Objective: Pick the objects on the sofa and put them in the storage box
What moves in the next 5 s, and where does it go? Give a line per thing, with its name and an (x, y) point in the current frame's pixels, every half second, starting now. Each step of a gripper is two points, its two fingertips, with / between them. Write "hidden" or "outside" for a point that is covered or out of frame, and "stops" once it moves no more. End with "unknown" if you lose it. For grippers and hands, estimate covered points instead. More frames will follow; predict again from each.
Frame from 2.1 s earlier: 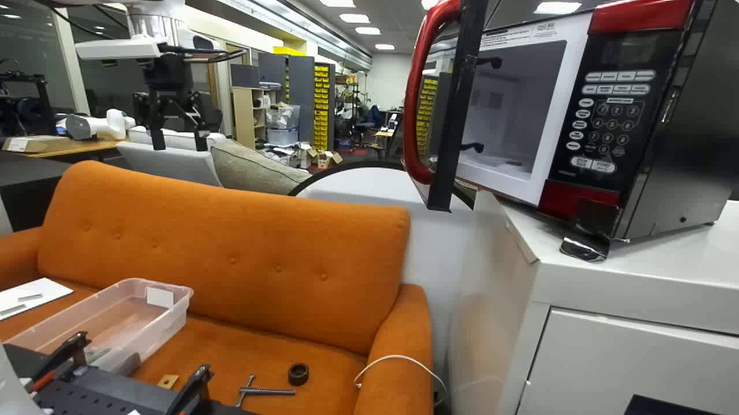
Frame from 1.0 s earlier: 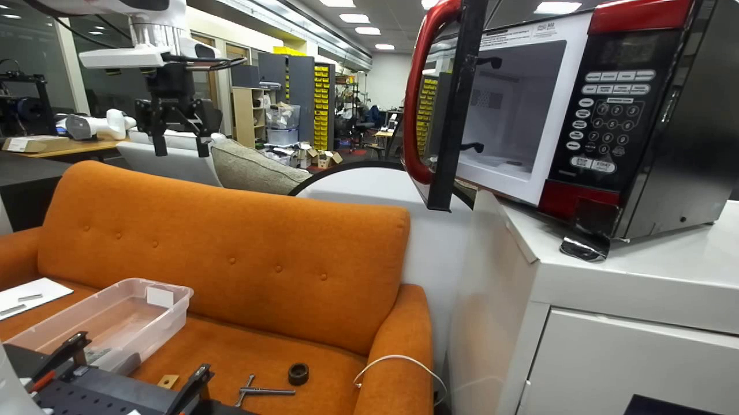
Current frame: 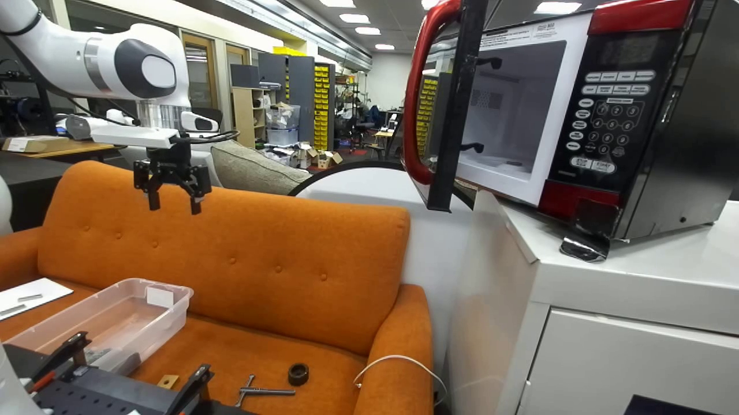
gripper: (197, 212)/(159, 209) (189, 224)/(151, 219) (170, 272)/(131, 265) (165, 278)/(126, 271) (163, 296)/(125, 288) (161, 331)/(125, 322) (162, 334)/(128, 325) (173, 346)/(137, 339) (173, 365)/(138, 359) (169, 375)/(134, 372) (169, 384)/(133, 383)

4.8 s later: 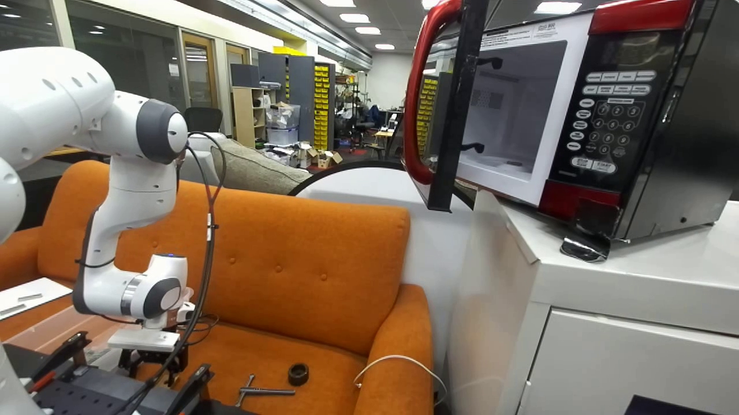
small brass plate: (167, 382) (167, 382) (167, 382) (166, 382) (153, 358) (137, 329) (122, 299) (120, 312) (119, 332) stops
gripper: (170, 381)/(134, 379) (171, 388)/(135, 387) (172, 393)/(139, 392) (171, 394)/(155, 394) (186, 380)/(170, 379) (191, 332)/(176, 330) (144, 300)/(126, 298) (109, 296)/(83, 294) (130, 293)/(90, 289) (190, 287)/(155, 284) (230, 293)/(201, 289)

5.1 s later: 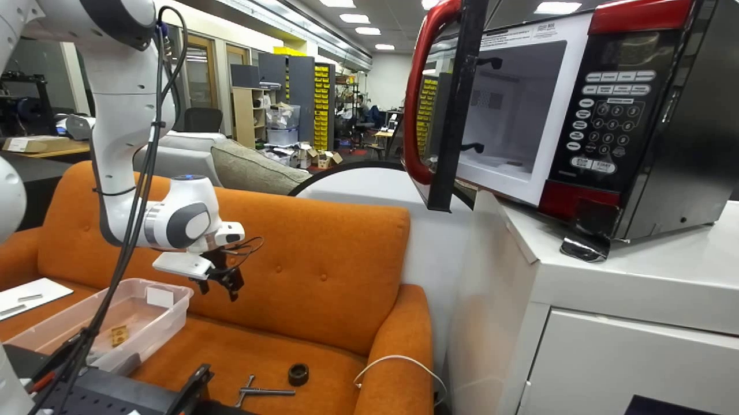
gripper: (234, 297)/(207, 291) (234, 300)/(208, 293) (260, 294)/(236, 287) (293, 305)/(270, 296) (299, 326)/(280, 314) (300, 339)/(283, 326) (296, 350)/(280, 335) (297, 365)/(281, 349) (298, 370)/(283, 354) (300, 368)/(287, 354) (299, 365)/(294, 359)

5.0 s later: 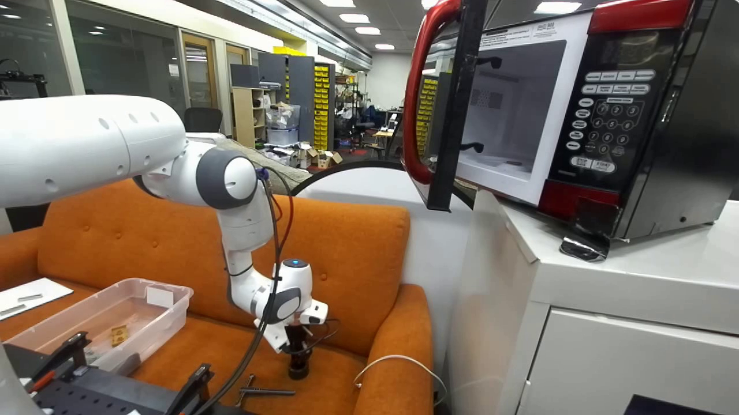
black tape roll: (298, 369) (305, 365) (286, 343) (220, 322) (163, 312) (123, 326) hidden hidden hidden hidden hidden
gripper: (299, 365)/(294, 359) (302, 361)/(299, 358) (290, 338)/(287, 335) (217, 317)/(213, 315) (159, 304)/(154, 303) (117, 324)/(110, 324) (104, 334)/(88, 334) (138, 314)/(103, 314) (215, 298)/(184, 298) (274, 319)/(247, 313) (285, 355)/(265, 341)

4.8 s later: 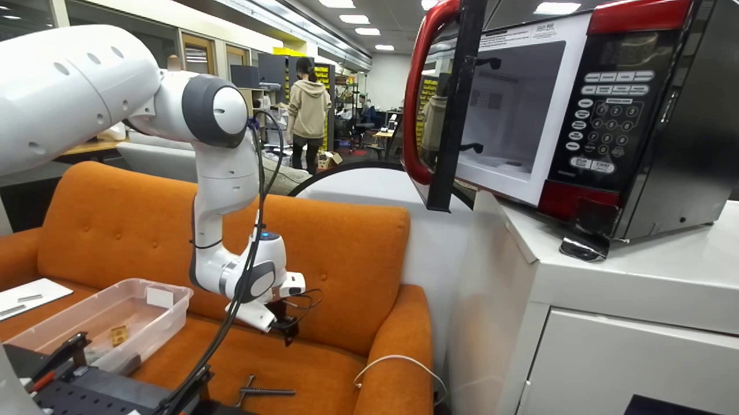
metal T-handle wrench: (262, 392) (262, 392) (262, 392) (262, 392) (262, 392) (263, 391) (261, 387) (244, 382) (217, 377) (190, 372) (171, 375)
gripper: (287, 340)/(264, 330) (284, 356)/(265, 342) (282, 367)/(266, 350) (279, 385)/(271, 361) (280, 396)/(276, 370) (275, 395)/(273, 377) (273, 388)/(273, 384) (270, 376)/(269, 371) (247, 359)/(245, 356) (209, 357)/(205, 356) (182, 361)/(177, 361)

